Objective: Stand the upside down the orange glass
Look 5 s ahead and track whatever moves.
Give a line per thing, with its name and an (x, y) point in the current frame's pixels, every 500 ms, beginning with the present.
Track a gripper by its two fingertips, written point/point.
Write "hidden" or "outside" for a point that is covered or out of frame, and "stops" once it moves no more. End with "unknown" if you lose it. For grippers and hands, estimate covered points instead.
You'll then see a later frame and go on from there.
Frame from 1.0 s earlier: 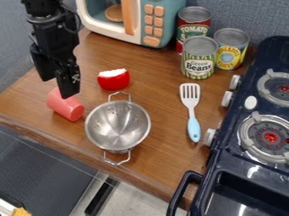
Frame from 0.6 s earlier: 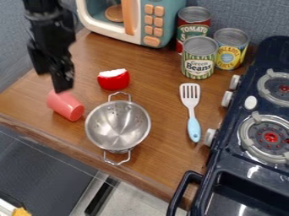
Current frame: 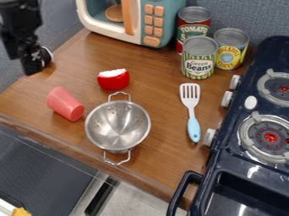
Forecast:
pinkish-orange plastic cup: (65, 104) (66, 105) (69, 102) (69, 96) (71, 76) (75, 74) (63, 90) stops
black robot gripper: (33, 73)/(14, 57) (60, 97)/(44, 90) (73, 101)/(62, 94) (77, 101)/(67, 94) (78, 86)/(70, 78) (81, 86)/(74, 77) (71, 101)/(63, 92) (73, 101)/(62, 91) (82, 92)/(60, 79) (68, 59)/(42, 43) (87, 70)/(63, 50)

